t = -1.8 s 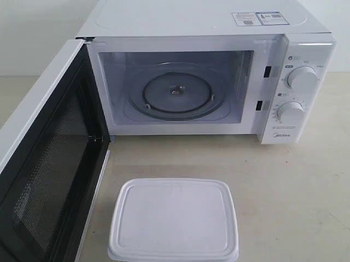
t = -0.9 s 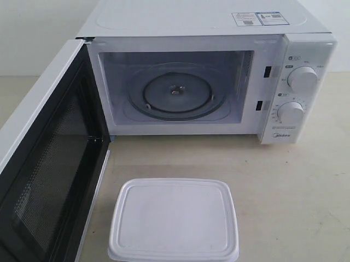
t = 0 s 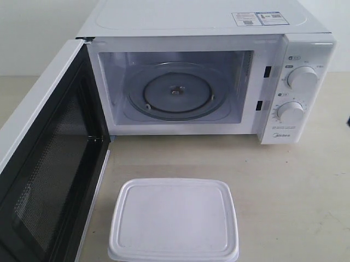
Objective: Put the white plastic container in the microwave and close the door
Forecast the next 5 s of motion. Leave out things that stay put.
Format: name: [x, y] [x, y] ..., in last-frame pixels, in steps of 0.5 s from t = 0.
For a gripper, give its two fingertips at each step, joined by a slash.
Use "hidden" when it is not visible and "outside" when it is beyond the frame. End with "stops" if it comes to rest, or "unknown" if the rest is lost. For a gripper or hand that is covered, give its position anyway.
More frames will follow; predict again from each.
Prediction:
white plastic container: [174, 222] [174, 222] [174, 222] [174, 222] [174, 222] [172, 220] [170, 218] [165, 204] [156, 182] stops
right gripper: outside [265, 130]/[290, 191] [242, 193]/[250, 217] [232, 227]/[233, 236] [231, 242]/[232, 250] [232, 235]/[233, 244] [223, 230]/[226, 237] [205, 226]/[210, 235] [206, 173]/[209, 184] [211, 162]/[225, 186] [213, 174]/[216, 186]

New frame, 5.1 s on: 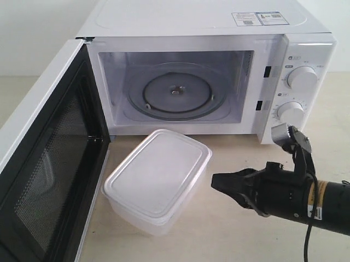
white plastic container: [156, 182] [156, 182] [156, 182] [156, 183] [151, 180] [149, 163] [160, 130] [174, 98] [186, 89] [174, 87] [175, 88]
right gripper: [213, 178]/[213, 185] [199, 176]/[204, 171] [185, 173]/[196, 157] [180, 176]/[191, 149] [183, 178]/[190, 148] [183, 161]/[194, 134] [192, 132]/[205, 105] [200, 103]/[213, 75] [209, 93]/[212, 65] [194, 98]/[186, 67] [195, 99]/[187, 68]

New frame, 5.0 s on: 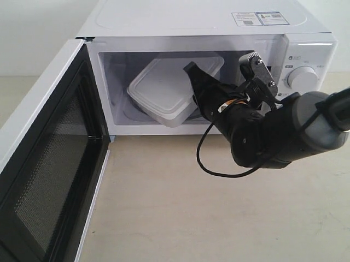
white plastic container: [175, 88] [173, 94] [173, 94] [173, 94] [172, 93] [170, 90] [168, 87] stops
right gripper: [195, 99]/[187, 68] [193, 82]/[195, 59] [172, 125]/[186, 104] [161, 146]/[179, 122] [162, 147]/[179, 121] [166, 145]/[183, 119] [178, 146]/[195, 138] [215, 163]/[227, 219] [211, 172]/[226, 228] [213, 175]/[229, 234] [223, 190]/[246, 258]

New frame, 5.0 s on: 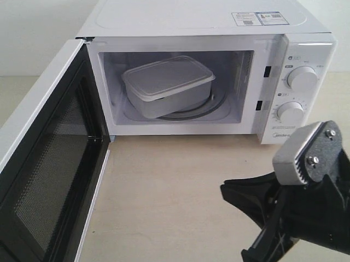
white microwave door: [49, 168] [66, 169] [82, 171] [104, 168] [151, 148] [173, 125] [179, 100] [180, 98] [180, 93] stops
left gripper: outside outside outside [61, 115]/[61, 125] [107, 99]/[106, 109] [124, 88]/[123, 97] [122, 78]/[120, 88] [19, 104]/[20, 116] outside outside outside
right gripper: [223, 190]/[246, 258] outside outside outside [346, 157]/[349, 163] [315, 147]/[322, 166] [264, 132]/[276, 172] [242, 83]/[229, 104] [232, 62]/[212, 79] [256, 83]/[238, 101] [304, 98]/[316, 139]

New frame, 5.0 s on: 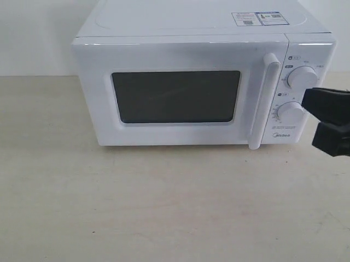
right gripper: [304, 98]/[316, 139] [334, 46]/[342, 89] outside outside outside outside outside outside outside outside outside

